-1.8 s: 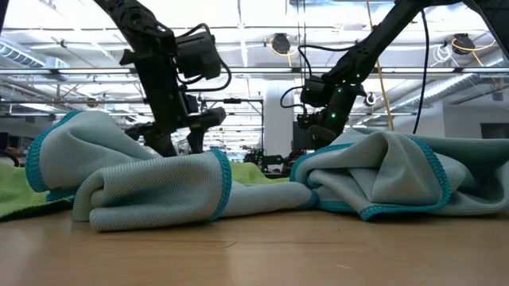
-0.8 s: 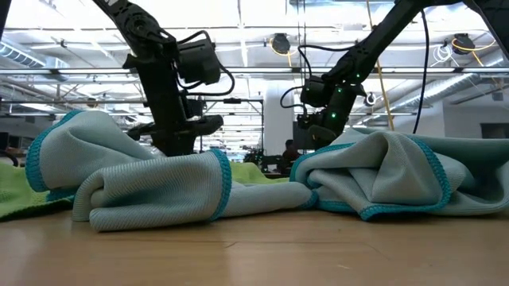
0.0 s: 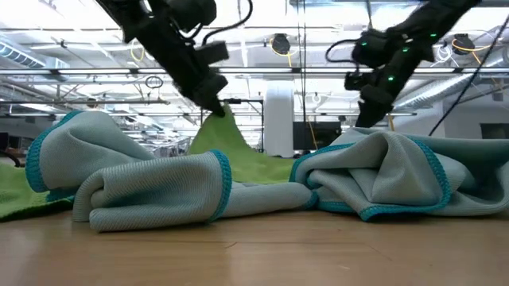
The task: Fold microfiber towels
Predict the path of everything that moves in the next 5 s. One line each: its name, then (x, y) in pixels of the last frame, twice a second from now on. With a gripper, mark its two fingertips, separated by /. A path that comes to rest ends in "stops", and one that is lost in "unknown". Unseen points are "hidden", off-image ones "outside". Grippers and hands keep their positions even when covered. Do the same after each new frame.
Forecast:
green microfiber towel: (268, 161) (270, 155) (271, 150) (276, 149) (280, 151) (278, 148) (279, 148) (286, 153) (285, 159) (290, 163) (290, 167)
robot's left gripper: (227, 116)/(227, 116) (235, 107)/(235, 107) (228, 91)/(228, 91) (237, 98)/(237, 98) (232, 97)/(232, 97) (225, 93)/(225, 94) (223, 102)/(223, 102) (221, 117)/(222, 117) (221, 118)/(221, 118) (210, 128)/(210, 128) (207, 133)/(206, 133)
robot's right gripper: (355, 135)/(355, 135) (371, 133)/(371, 133) (361, 121)/(361, 121) (379, 120)/(379, 120) (378, 118)/(378, 118) (368, 111)/(368, 111) (366, 119)/(366, 119) (367, 125)/(367, 125) (368, 134)/(368, 134) (399, 154)/(399, 154) (395, 150)/(398, 154)

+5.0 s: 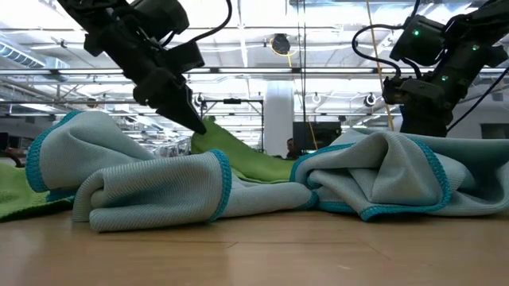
green microfiber towel: (290, 167) (290, 174) (290, 176) (290, 176) (290, 176) (290, 176) (292, 176) stops
robot's left gripper: (207, 133)/(206, 133) (199, 141)/(195, 139) (198, 121)/(195, 118) (200, 124)/(202, 122) (229, 138)/(234, 138) (219, 143)/(225, 145) (205, 129)/(211, 130) (189, 136)/(194, 139) (205, 126)/(211, 125) (211, 155)/(218, 157) (198, 192)/(204, 198)
robot's right gripper: (395, 150)/(398, 154) (400, 146)/(403, 156) (377, 133)/(381, 144) (366, 141)/(371, 150) (377, 156)/(379, 160) (402, 199)/(402, 199) (450, 216)/(450, 216) (473, 190)/(473, 190) (387, 126)/(387, 126) (304, 116)/(304, 116) (281, 171)/(281, 171)

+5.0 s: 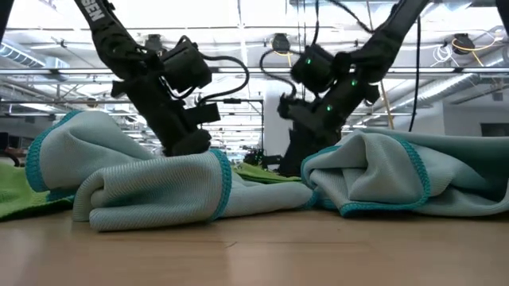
green microfiber towel: (294, 177) (301, 178) (308, 179) (314, 178) (321, 178) stops
gray towel with teal trim: (155, 179) (150, 179) (147, 179) (144, 179) stops
robot's left gripper: (198, 192)/(204, 198) (160, 193)/(163, 196) (160, 158)/(163, 156) (200, 107)/(211, 99) (219, 118)/(233, 111) (241, 156)/(258, 152) (237, 184)/(254, 180) (241, 187)/(255, 183) (249, 189)/(250, 189) (250, 176)/(250, 176) (253, 173)/(253, 173)
robot's right gripper: (281, 171)/(281, 171) (301, 187)/(301, 187) (309, 185)/(309, 185) (305, 139)/(305, 139) (337, 140)/(337, 140) (347, 155)/(347, 155) (344, 153)/(344, 153) (340, 149)/(340, 149) (323, 130)/(323, 130) (298, 125)/(300, 126) (276, 149)/(280, 155)

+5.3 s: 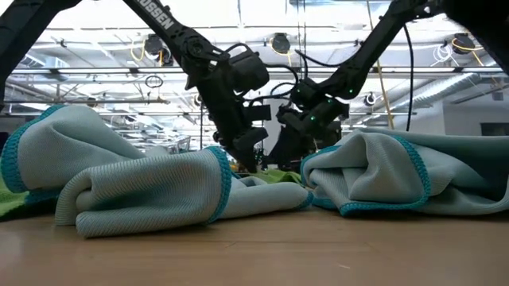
green microfiber towel: (317, 177) (316, 177) (315, 177) (314, 171) (311, 153) (301, 136) (297, 95) (288, 99) (293, 116) (293, 132) (290, 133)
robot's left gripper: (256, 172)/(256, 172) (258, 171)/(258, 171) (256, 171)/(256, 171) (250, 162)/(250, 162) (261, 108)/(261, 108) (267, 83)/(267, 83) (266, 7)/(266, 7) (241, 24)/(241, 24) (248, 48)/(248, 48) (256, 76)/(256, 76) (251, 74)/(251, 74)
robot's right gripper: (271, 156)/(274, 162) (270, 167)/(273, 173) (279, 176)/(280, 178) (288, 161)/(288, 161) (305, 121)/(305, 121) (306, 91)/(306, 91) (314, 37)/(314, 37) (314, 18)/(314, 18) (321, 51)/(321, 51) (324, 90)/(324, 90) (319, 86)/(319, 86)

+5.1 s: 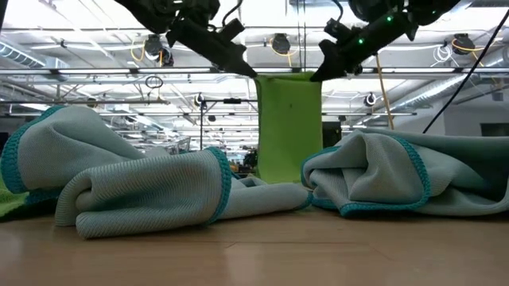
green microfiber towel: (289, 133) (307, 154) (312, 157) (308, 153) (303, 148) (303, 146) (299, 138) (297, 114) (298, 112) (298, 134) (297, 145)
robot's left gripper: (251, 77)/(251, 77) (226, 92)/(226, 92) (253, 98)/(255, 98) (282, 117)/(288, 117) (287, 124)/(289, 124) (280, 133)/(280, 133) (270, 104)/(270, 104) (266, 45)/(266, 45) (270, 26)/(271, 26) (273, 82)/(273, 82) (267, 104)/(267, 104)
robot's right gripper: (318, 89)/(318, 89) (330, 114)/(330, 114) (327, 114)/(327, 114) (320, 107)/(320, 107) (315, 100)/(315, 100) (313, 97)/(313, 97) (311, 89)/(311, 89) (309, 41)/(309, 41) (314, 25)/(314, 25) (315, 87)/(315, 87) (314, 107)/(314, 107)

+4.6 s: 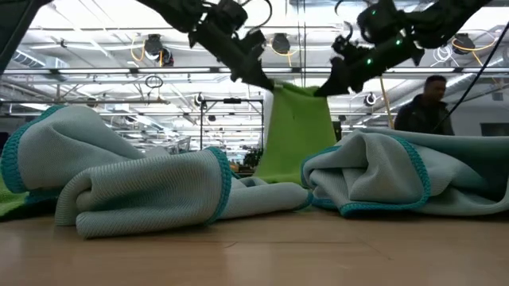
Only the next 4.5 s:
green microfiber towel: (297, 140) (297, 146) (276, 99) (295, 99) (342, 136) (352, 163) (352, 160) (356, 161) (357, 165) (358, 168)
robot's left gripper: (273, 90)/(273, 90) (270, 101)/(270, 101) (264, 9)/(264, 9) outside (249, 67)/(246, 57) (282, 67)/(288, 58) (312, 102)/(319, 94) (340, 136)/(354, 125) (337, 141)/(344, 133) (332, 140)/(337, 133)
robot's right gripper: (314, 97)/(314, 97) (313, 104)/(313, 104) (310, 19)/(310, 19) outside (363, 71)/(363, 71) (406, 127)/(406, 127) (404, 118)/(404, 118) (426, 120)/(426, 120) (433, 126)/(433, 126) (441, 136)/(441, 136)

